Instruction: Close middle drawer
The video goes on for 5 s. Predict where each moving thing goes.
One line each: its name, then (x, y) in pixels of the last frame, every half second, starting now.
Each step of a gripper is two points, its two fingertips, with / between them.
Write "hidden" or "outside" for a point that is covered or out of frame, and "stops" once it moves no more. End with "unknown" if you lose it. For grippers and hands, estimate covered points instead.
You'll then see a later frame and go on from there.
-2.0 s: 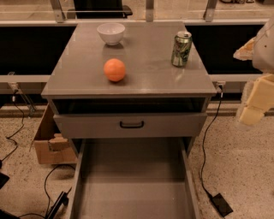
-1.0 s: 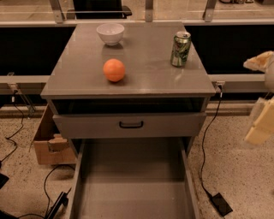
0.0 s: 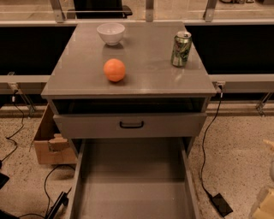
robot gripper: (264, 141)/(253, 217) (262, 156)/(254, 217) (257, 159)/(250, 216) (247, 177)/(243, 217) outside outside outside outside outside outside outside

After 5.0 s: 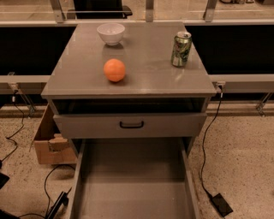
gray drawer with black handle: (133, 182) (133, 179) (133, 175) (133, 167) (133, 161) (133, 161) (133, 161) (133, 157) (133, 156) (132, 154) (132, 152)
robot gripper: outside outside (155, 217)/(156, 217) (156, 211)/(157, 213) (151, 191)/(152, 195) (151, 189)/(153, 192) (151, 186)/(153, 190) (153, 180)/(156, 184) (157, 175)/(159, 179) (159, 170)/(162, 174) (162, 165)/(165, 169)

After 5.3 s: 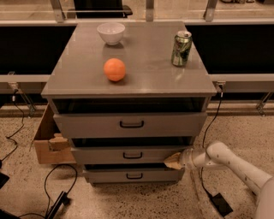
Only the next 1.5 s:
robot gripper: (164, 161)/(167, 165) (162, 165)/(165, 169) (156, 177)/(159, 181) (162, 186)/(166, 190)

